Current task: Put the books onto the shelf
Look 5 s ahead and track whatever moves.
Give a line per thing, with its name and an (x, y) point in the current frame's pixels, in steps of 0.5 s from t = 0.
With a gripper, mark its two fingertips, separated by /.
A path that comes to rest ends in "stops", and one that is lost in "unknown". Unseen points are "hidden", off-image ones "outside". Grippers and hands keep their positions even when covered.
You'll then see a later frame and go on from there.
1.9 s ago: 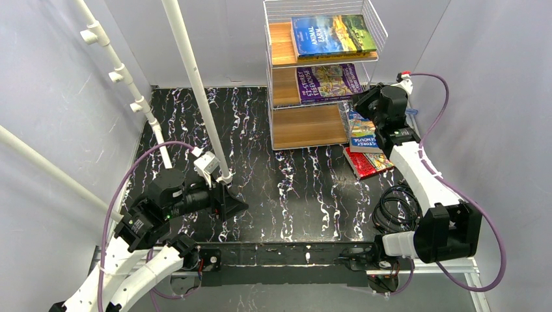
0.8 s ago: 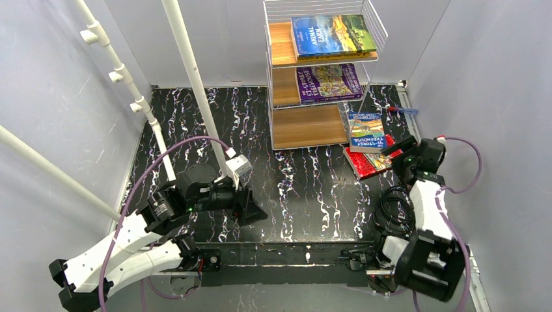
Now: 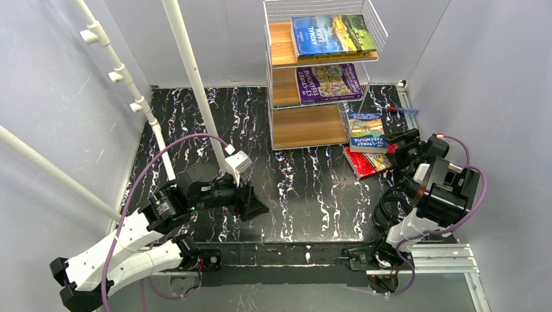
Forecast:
blue Treehouse book: (367, 132) (367, 132) (366, 143) (365, 154) (358, 161) (349, 168) (339, 175) (334, 178) (331, 180) stops
robot's left gripper: (258, 198)/(269, 208) (259, 198)/(269, 208) (254, 194)/(270, 205) (263, 198)/(284, 201) (285, 194)/(305, 192) (293, 194)/(312, 186) (277, 193)/(296, 183) (284, 199)/(300, 185) (296, 194)/(307, 176) (308, 195)/(314, 175) (319, 194)/(323, 174)
robot's right gripper: (383, 136)/(387, 153) (380, 143)/(381, 148) (395, 145)/(396, 149) (378, 166)/(379, 170) (369, 174)/(369, 179) (356, 181)/(357, 185) (349, 185)/(351, 189) (345, 187)/(346, 192) (343, 188)/(344, 193) stops

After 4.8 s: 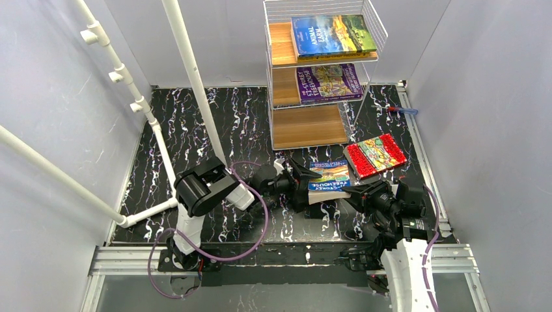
blue Treehouse book: (329, 180) (329, 178) (321, 190) (320, 197) (320, 198) (319, 197) (319, 193) (320, 189) (321, 186) (331, 172) (328, 154)
robot's left gripper: (317, 196)/(321, 175) (322, 185)/(323, 181) (312, 197)/(313, 193) (311, 202)/(313, 199) (308, 200)/(309, 197) (308, 200)/(309, 198) (310, 196)/(311, 194) (310, 194)/(312, 191) (310, 194)/(313, 187) (293, 178)/(305, 176) (270, 170)/(283, 175)
robot's right gripper: (342, 188)/(342, 194) (341, 189)/(341, 195) (335, 188)/(336, 208) (334, 184)/(332, 194) (334, 184)/(332, 193) (332, 189)/(331, 198) (332, 191)/(331, 199) (333, 189)/(331, 194) (331, 188)/(331, 191) (337, 173)/(337, 177) (336, 155)/(336, 160)

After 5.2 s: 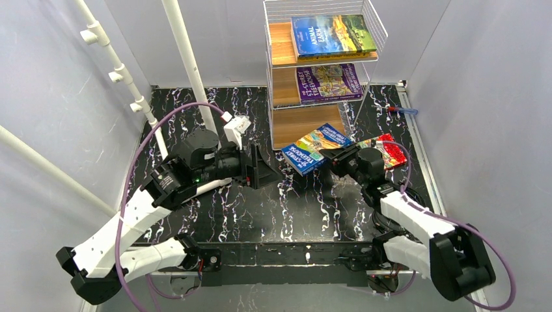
blue Treehouse book: (317, 148) (309, 135) (306, 134) (303, 132) (301, 131) stops
robot's left gripper: (267, 172)/(281, 177) (258, 172)/(272, 178) (251, 176)/(265, 183) (243, 180)/(257, 187) stops
robot's right gripper: (322, 150)/(323, 155) (312, 139)/(313, 143) (304, 139)/(305, 143) (300, 136)/(301, 140) (302, 135)/(302, 140) (300, 137)/(300, 141) (298, 133)/(298, 142) (296, 126)/(296, 144) (296, 135)/(299, 153) (297, 145)/(299, 152) (296, 142)/(297, 146)

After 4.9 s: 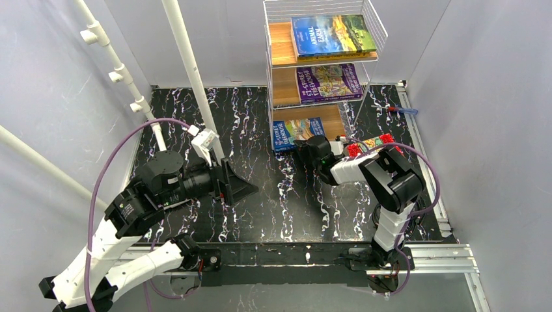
robot's left gripper: (244, 180)/(258, 187) (244, 180)/(257, 188) (244, 180)/(257, 188) (244, 180)/(258, 187) (248, 180)/(261, 187) (248, 180)/(261, 187) (248, 180)/(261, 187) (248, 180)/(261, 187) (255, 192)/(269, 198) stops
robot's right gripper: (296, 142)/(297, 146) (295, 139)/(296, 146) (292, 133)/(296, 151) (302, 136)/(309, 151) (304, 146)/(307, 153) (300, 143)/(301, 147) (298, 143)/(299, 146) (299, 141)/(300, 145) (388, 141)/(398, 153) (390, 130)/(403, 144) (375, 133)/(388, 140)

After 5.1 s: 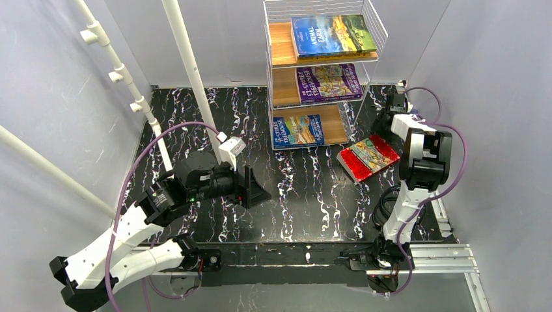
red book: (368, 158) (355, 185) (336, 202) (329, 208) (329, 208) (329, 206) (321, 201) (318, 192) (321, 186) (325, 180) (329, 175)
robot's left gripper: (256, 188)/(270, 195) (258, 189)/(272, 196) (269, 199)/(283, 204) (291, 201)/(307, 207) (303, 206)/(317, 212) (311, 207)/(318, 208) (318, 204)/(319, 204) (305, 191)/(306, 191) (303, 188)/(304, 188) (290, 184)/(303, 186) (258, 172)/(271, 182)
robot's right gripper: (374, 134)/(387, 141) (360, 159)/(371, 165) (330, 173)/(348, 178) (349, 182)/(368, 196) (338, 199)/(354, 215) (335, 195)/(348, 211) (333, 194)/(346, 211) (321, 190)/(326, 202) (323, 182)/(323, 188) (324, 187)/(324, 189) (331, 174)/(332, 177)

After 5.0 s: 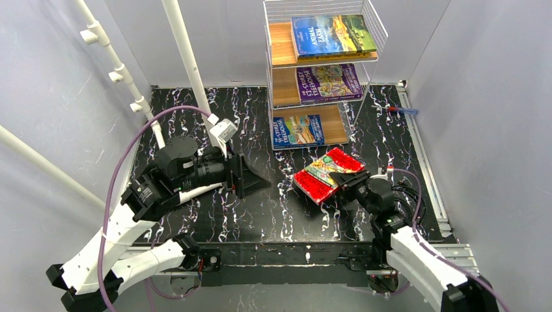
red book: (329, 175) (309, 146) (310, 134) (305, 131) (302, 129) (301, 130) (300, 132) (301, 132) (301, 129) stops
robot's left gripper: (258, 172)/(271, 182) (249, 175)/(262, 185) (233, 177)/(247, 188) (228, 178)/(243, 191) (225, 181)/(240, 194) stops
robot's right gripper: (331, 174)/(332, 177) (309, 140)/(310, 143) (311, 133)/(312, 136) (302, 126)/(303, 129) (303, 127)/(304, 130) (298, 120)/(301, 138) (297, 127)/(300, 140) (299, 136)/(300, 139) (300, 132)/(300, 136) (296, 131)/(297, 135) (293, 124)/(295, 139)

